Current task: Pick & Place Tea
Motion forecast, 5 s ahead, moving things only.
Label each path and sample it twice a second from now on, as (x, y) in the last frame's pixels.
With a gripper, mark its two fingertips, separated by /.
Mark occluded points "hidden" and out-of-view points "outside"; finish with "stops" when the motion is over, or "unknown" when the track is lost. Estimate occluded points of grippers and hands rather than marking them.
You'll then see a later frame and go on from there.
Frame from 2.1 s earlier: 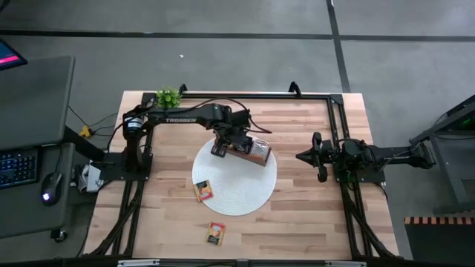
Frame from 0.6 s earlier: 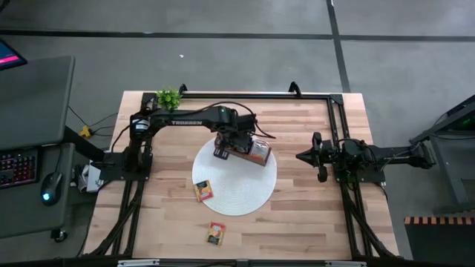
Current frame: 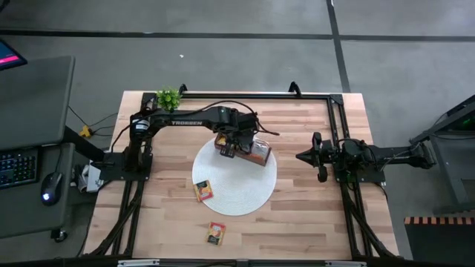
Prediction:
robot's left gripper: (238, 138)/(238, 138) (233, 135)/(233, 135) (234, 137)/(234, 137) (235, 137)/(235, 140) (236, 132)/(234, 138) (235, 128)/(234, 135) (242, 151)/(242, 152) (246, 154)/(246, 154) (245, 153)/(245, 153) (247, 153)/(247, 153) (246, 147)/(246, 147)

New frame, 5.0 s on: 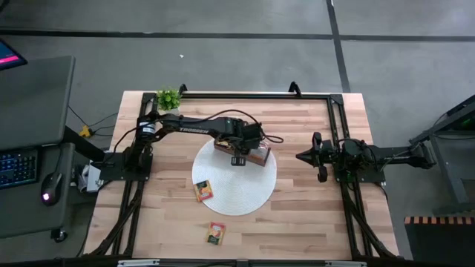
robot's left gripper: (246, 147)/(246, 147) (238, 160)/(238, 160) (221, 176)/(221, 176) (195, 181)/(195, 181) (193, 181)/(194, 183) (197, 179)/(199, 187) (196, 182)/(199, 190) (198, 183)/(201, 191) (197, 183)/(200, 191) (196, 184)/(200, 192) (197, 188)/(200, 195)

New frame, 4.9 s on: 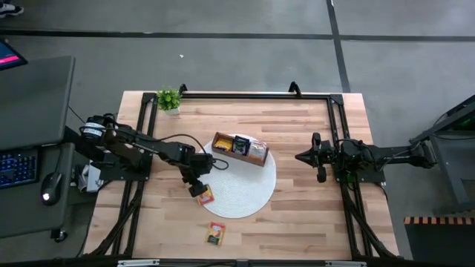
yellow and red tea packet: (205, 195) (205, 195) (205, 195) (205, 196) (206, 197) (207, 196) (206, 191) (205, 176) (203, 175) stops
robot's left gripper: (197, 187)/(200, 194) (197, 188)/(200, 196) (197, 188)/(201, 196) (198, 191)/(201, 198) (200, 191)/(201, 194) (199, 192)/(199, 192) (200, 187)/(200, 187) (203, 166)/(203, 166) (204, 161)/(204, 161) (200, 174)/(200, 176) (195, 164)/(201, 171)

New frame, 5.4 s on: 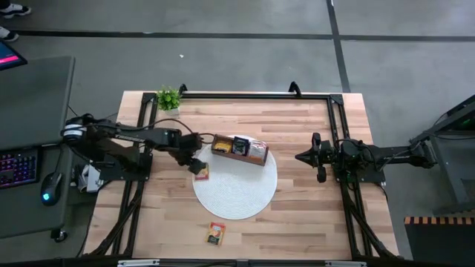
white round placemat: (235, 177) (235, 177) (236, 177) (238, 177) (238, 177) (238, 177) (238, 177) (236, 177) (230, 177) (225, 177) (225, 177)
yellow and red tea packet: (201, 171) (201, 171) (203, 171) (204, 171) (205, 172) (205, 172) (205, 172) (202, 171) (195, 167) (189, 164) (190, 165)
robot's left gripper: (194, 166)/(200, 171) (195, 166)/(202, 171) (196, 166)/(202, 170) (198, 166)/(204, 170) (198, 166)/(204, 170) (198, 167)/(205, 171) (202, 166)/(207, 170) (203, 171)/(207, 173) (191, 165)/(196, 169) (182, 158)/(188, 162) (182, 160)/(188, 164)

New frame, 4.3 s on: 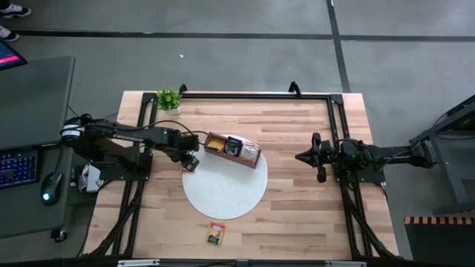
yellow and red tea packet: (189, 164) (190, 164) (191, 165) (191, 165) (190, 164) (192, 160) (199, 153) (206, 146) (214, 141) (220, 139) (220, 140)
robot's left gripper: (183, 159)/(189, 163) (179, 157)/(185, 161) (185, 162)/(191, 166) (185, 163)/(191, 166) (183, 164)/(185, 166) (184, 164)/(184, 164) (180, 156)/(180, 156) (192, 141)/(192, 141) (214, 132)/(214, 132) (218, 130)/(218, 130) (218, 132)/(218, 132)

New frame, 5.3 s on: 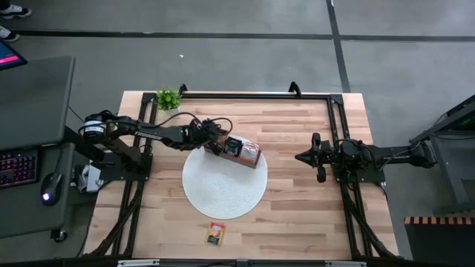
robot's left gripper: (218, 134)/(218, 134) (217, 137)/(217, 137) (215, 135)/(218, 138) (213, 133)/(217, 136) (212, 130)/(216, 133) (211, 122)/(215, 125) (202, 159)/(203, 164) (192, 192)/(192, 197) (208, 220)/(207, 226) (219, 224)/(219, 231) (214, 231)/(214, 238)

